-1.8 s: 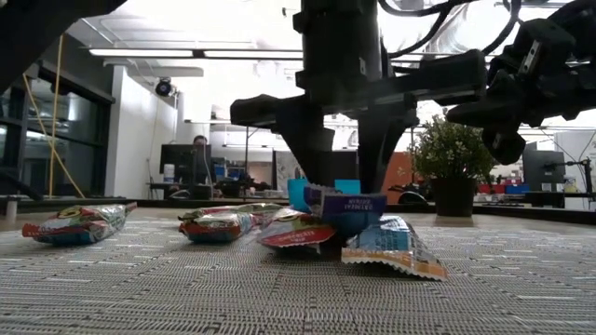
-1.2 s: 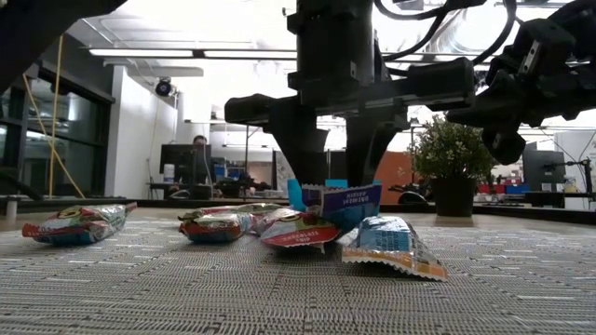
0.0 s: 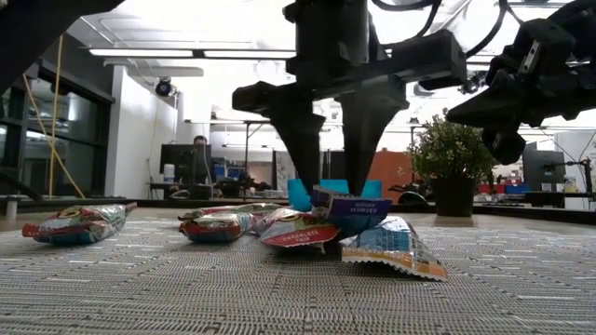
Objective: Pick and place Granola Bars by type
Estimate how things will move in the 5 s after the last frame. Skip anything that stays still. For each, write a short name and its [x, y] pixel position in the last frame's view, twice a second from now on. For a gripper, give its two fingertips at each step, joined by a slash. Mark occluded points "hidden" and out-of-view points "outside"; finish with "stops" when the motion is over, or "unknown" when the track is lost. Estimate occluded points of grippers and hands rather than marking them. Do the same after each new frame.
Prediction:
purple granola bar: [348, 212] [348, 212] [340, 216] [331, 220] [328, 221] [327, 221] [336, 206] [361, 150] [348, 89] [324, 79] [315, 97]
orange and blue granola bar: [390, 246] [390, 246] [389, 240] [388, 234] [387, 232] [396, 237] [407, 243] stops
red chocolate chip granola bar: [296, 230] [296, 230] [288, 230] [279, 231] [276, 231] [271, 231] [265, 230] stops
robot's left gripper: [318, 195]/[356, 196] [310, 206]/[368, 209] [317, 217]/[372, 221] [305, 239]/[359, 246] [307, 242]/[361, 250] [314, 244]/[354, 250] [321, 238]/[342, 241] [376, 180]/[391, 178] [360, 85]/[369, 82] [332, 81]/[335, 82] [329, 89]/[330, 89]

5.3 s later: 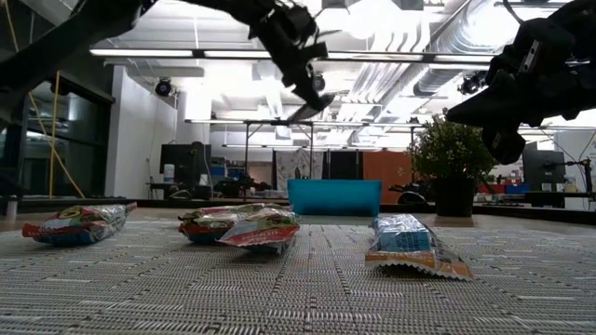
purple granola bar: [311, 109] [321, 127] [331, 145] [339, 159] hidden hidden hidden hidden hidden hidden hidden
robot's left gripper: [323, 108]/[323, 109] [329, 138]/[328, 139] [349, 159]/[348, 161] [353, 158]/[352, 160] [348, 160]/[346, 164] [349, 140]/[348, 144] [347, 49]/[347, 47] outside outside outside outside

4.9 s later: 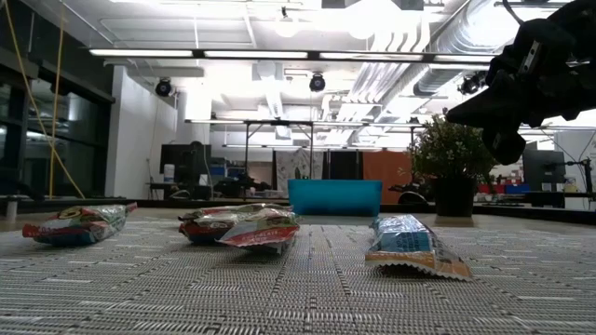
orange and blue granola bar: [410, 246] [410, 246] [410, 246] [410, 246] [410, 246] [410, 246] [416, 247] [422, 247] [432, 232] [441, 205] [394, 113]
robot's left gripper: outside outside outside [455, 62]/[455, 62] [392, 131]/[425, 114] [360, 209]/[425, 195] [370, 213]/[438, 196] [380, 245]/[453, 231] [379, 252]/[440, 243] [397, 240]/[425, 236] [446, 126]/[466, 113]

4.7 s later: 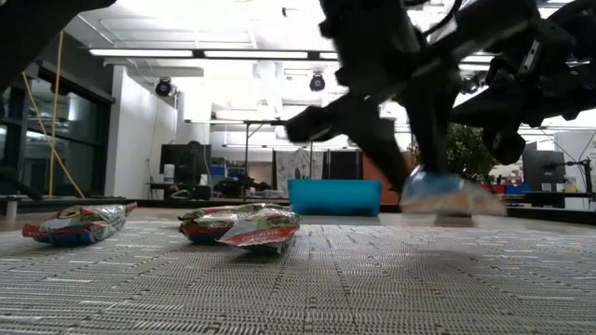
orange and blue granola bar: [445, 195] [360, 58] hidden hidden hidden hidden hidden hidden hidden hidden hidden
robot's left gripper: [418, 202]/[443, 195] [389, 79]/[403, 65] outside outside outside outside outside outside outside outside outside

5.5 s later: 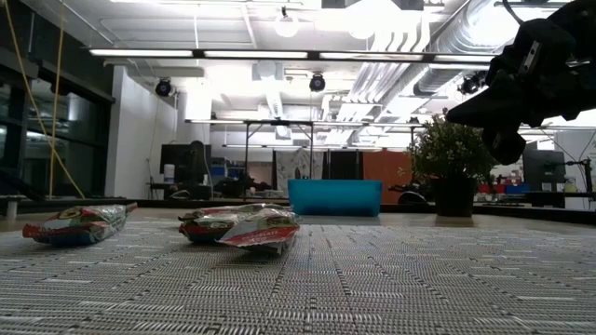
robot's left gripper: outside [256, 5]/[241, 0] [263, 9]/[258, 8] outside outside [194, 2]/[194, 2] [175, 5]/[175, 5] [168, 26]/[168, 26] [162, 48]/[162, 48] [165, 85]/[165, 85] [165, 102]/[165, 102]

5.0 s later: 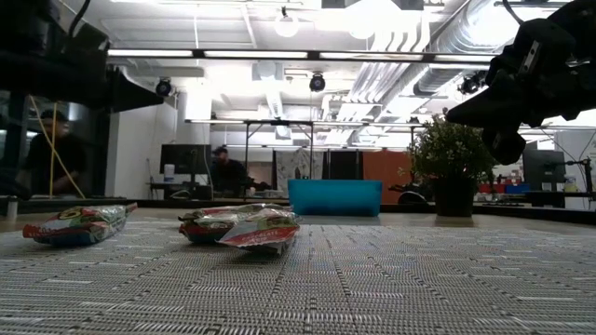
robot's right gripper: [448, 115]/[448, 115] [448, 115]/[448, 115] [448, 115]/[448, 115] [452, 98]/[452, 98] outside outside [274, 86]/[273, 92] [266, 163]/[258, 159] [252, 161]/[244, 158] [250, 214]/[243, 209] [247, 214]/[239, 210]

